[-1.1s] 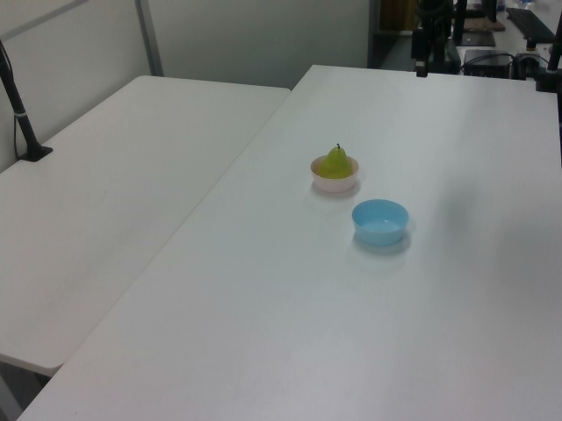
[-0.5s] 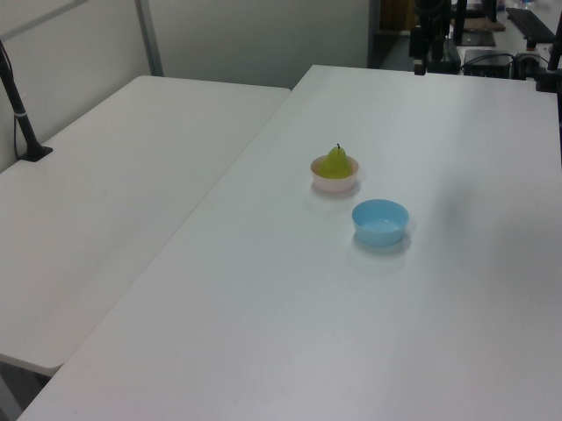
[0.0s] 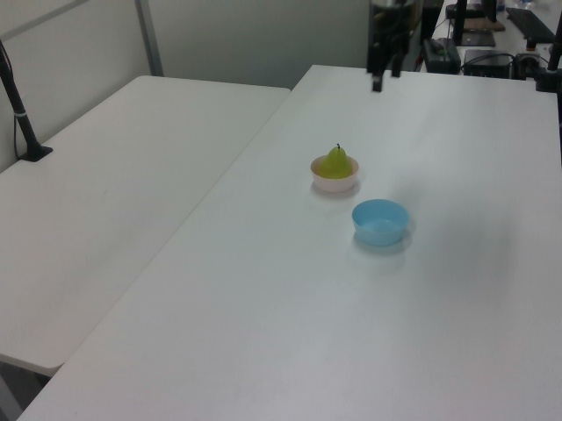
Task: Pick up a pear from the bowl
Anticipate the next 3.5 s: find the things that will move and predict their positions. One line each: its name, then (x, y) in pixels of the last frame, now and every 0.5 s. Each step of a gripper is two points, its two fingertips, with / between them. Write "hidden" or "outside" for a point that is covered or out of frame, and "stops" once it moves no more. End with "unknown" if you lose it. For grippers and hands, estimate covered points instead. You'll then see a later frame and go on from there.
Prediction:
green pear: (335, 165) (335, 165) (335, 165) (332, 159) (355, 136) (399, 134) (415, 151) (416, 159)
gripper: (394, 80)/(376, 93) (346, 130)/(327, 145) (343, 156)/(327, 173) (337, 159)/(326, 173) (345, 123)/(335, 136) (408, 127)/(404, 138) (415, 151)/(413, 165) (413, 145)/(410, 164)

